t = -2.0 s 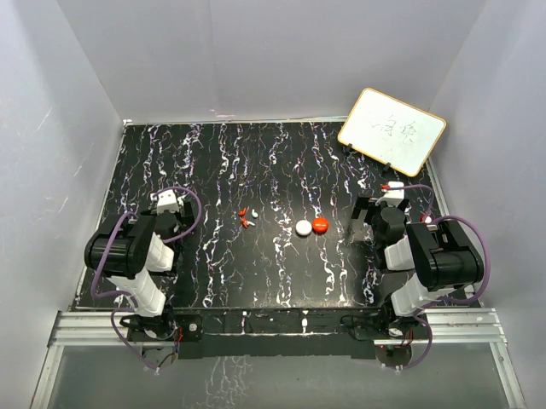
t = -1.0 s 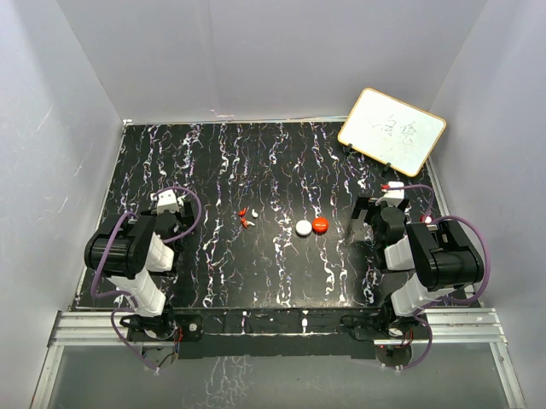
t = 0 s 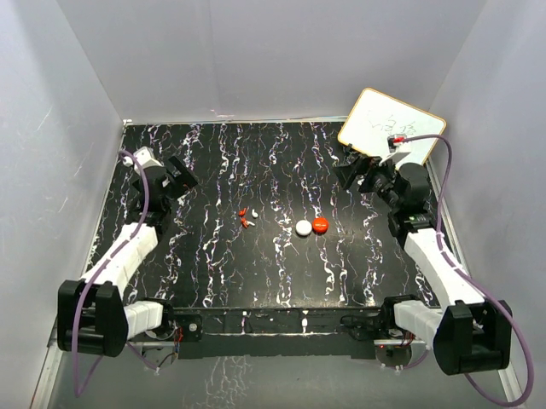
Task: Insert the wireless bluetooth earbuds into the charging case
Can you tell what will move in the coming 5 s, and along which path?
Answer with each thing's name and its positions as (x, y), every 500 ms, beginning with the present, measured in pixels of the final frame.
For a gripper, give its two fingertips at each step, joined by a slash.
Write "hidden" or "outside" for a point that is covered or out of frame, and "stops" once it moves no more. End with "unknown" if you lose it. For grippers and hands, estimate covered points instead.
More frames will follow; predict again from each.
robot's left gripper: (166, 187)/(190, 171) (212, 184)/(240, 179) (230, 191)/(258, 190) (234, 196)/(261, 196) (232, 196)/(260, 196) (228, 196)/(256, 196) (223, 198)/(252, 198) (221, 199)/(251, 198) (219, 199)/(249, 199) stops
robot's right gripper: (333, 167)/(358, 167) (302, 204)/(329, 202) (308, 219)/(332, 221) (295, 239)/(318, 240) (290, 236)/(312, 238) (282, 229)/(305, 227) (281, 225)/(301, 222) (286, 233)/(307, 230) (280, 233)/(301, 228) (274, 236)/(294, 231) (280, 234)/(302, 226)

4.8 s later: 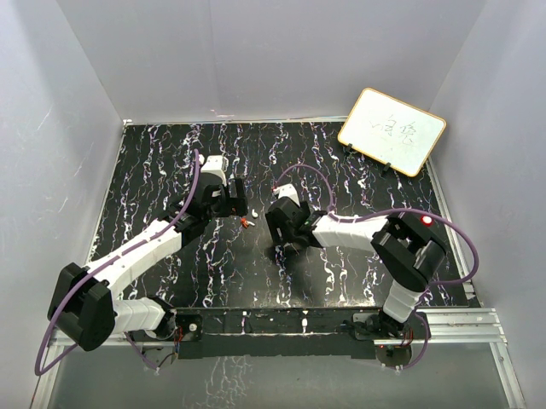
robot's left gripper: (217, 201)/(247, 200) (217, 202)/(246, 201) (216, 204)/(246, 203) (216, 204)/(246, 203) (217, 204)/(246, 204) (221, 205)/(250, 205) (221, 205)/(250, 205) (229, 200)/(252, 197) (248, 196)/(263, 192) (257, 203)/(267, 200) (262, 202)/(269, 199)
robot's right gripper: (279, 236)/(301, 228) (280, 229)/(301, 222) (275, 228)/(294, 221) (273, 231)/(292, 224) (276, 229)/(294, 220) (276, 229)/(292, 219) (275, 227)/(287, 220) (276, 217)/(288, 209) (268, 212)/(278, 202) (265, 211)/(275, 201) (262, 209)/(272, 197)

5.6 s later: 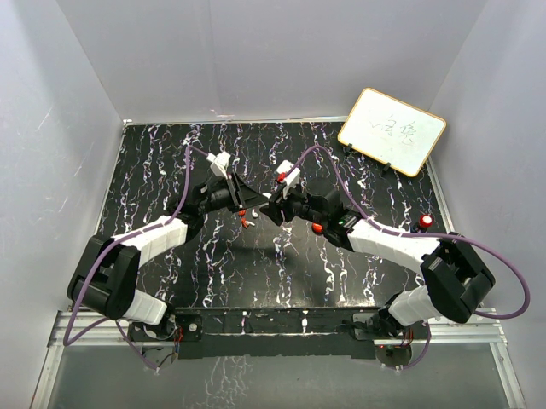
white charging case: (267, 200) (267, 199) (267, 199) (266, 199) (266, 199) (266, 199) (256, 196) (253, 190) (254, 184) stops
robot's left gripper: (265, 200)/(268, 199) (264, 200)/(267, 199) (263, 200)/(266, 199) (261, 199)/(265, 198) (262, 199)/(264, 198) (261, 198)/(263, 197) (245, 194)/(248, 192) (247, 188)/(249, 187) (248, 182)/(250, 181) stops
robot's right gripper: (261, 208)/(270, 196) (261, 207)/(270, 196) (260, 207)/(270, 196) (261, 206)/(270, 195) (260, 206)/(270, 195) (257, 209)/(274, 190) (277, 189)/(298, 176) (266, 192)/(277, 190) (263, 188)/(267, 189) (260, 182)/(261, 184) (260, 183)/(260, 185)

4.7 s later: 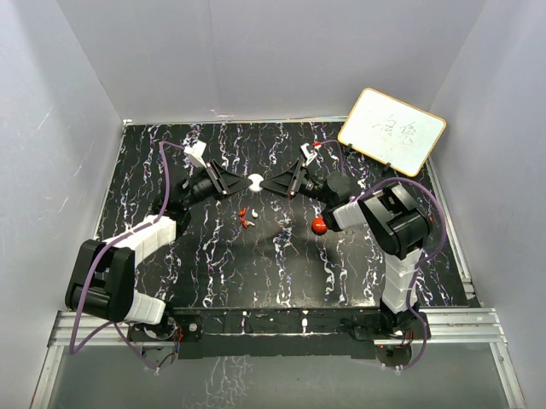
white charging case: (255, 182) (254, 181) (254, 179) (244, 179) (234, 180) (228, 190) (224, 195) stops
robot's left gripper: (250, 182)/(251, 181) (250, 181)/(251, 179) (249, 179)/(251, 177) (250, 181)/(251, 179) (230, 180)/(232, 177) (223, 192)/(223, 188) (218, 195)/(218, 192) stops
robot's right gripper: (260, 182)/(260, 184) (260, 183)/(260, 185) (259, 182)/(259, 185) (257, 184)/(258, 186) (268, 184)/(278, 184) (271, 207)/(285, 201) (261, 218)/(273, 211) (257, 220)/(267, 214) (253, 218)/(262, 213) stops

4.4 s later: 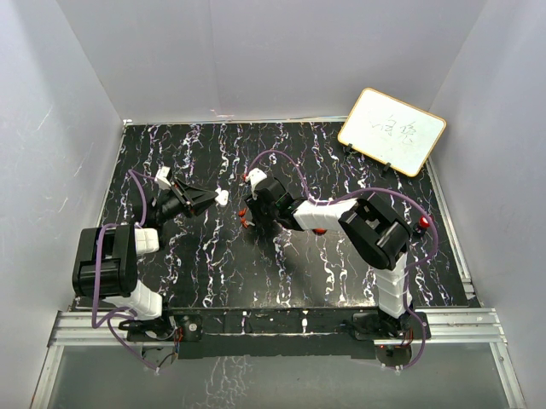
robot's right gripper: (253, 217)/(261, 212) (253, 216)/(259, 211) (254, 214)/(261, 210) (262, 208)/(269, 203) (264, 204)/(271, 200) (261, 200)/(269, 197) (256, 206)/(267, 203) (254, 206)/(264, 205) stops

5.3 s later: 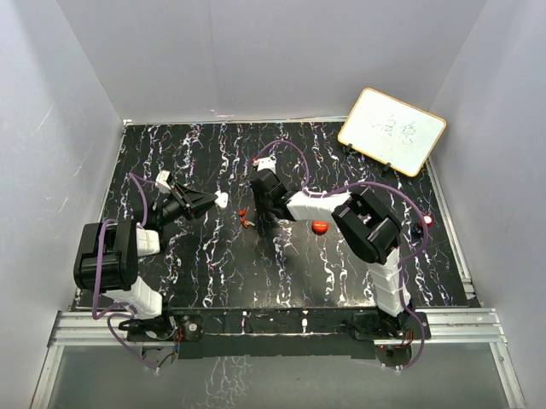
white charging case: (221, 199) (224, 198) (228, 197) (234, 197) hidden hidden hidden hidden (224, 191) (220, 191) (217, 192)
robot's left gripper: (217, 199)/(217, 195) (217, 199)/(217, 195) (224, 197)/(225, 193) (231, 196)/(231, 192) (233, 195)/(234, 191) (234, 195)/(235, 192) (235, 196)/(235, 192) (225, 194)/(226, 190) (221, 189)/(221, 186) (214, 189)/(214, 186) (212, 191)/(212, 188)
robot's right gripper: (258, 204)/(262, 203) (261, 188)/(265, 186) (251, 179)/(256, 177) (247, 181)/(252, 179) (243, 187)/(248, 185) (244, 189)/(249, 187) (247, 188)/(251, 186) (268, 203)/(272, 201) (275, 211)/(279, 208) (281, 215)/(285, 212) (276, 216)/(286, 210)

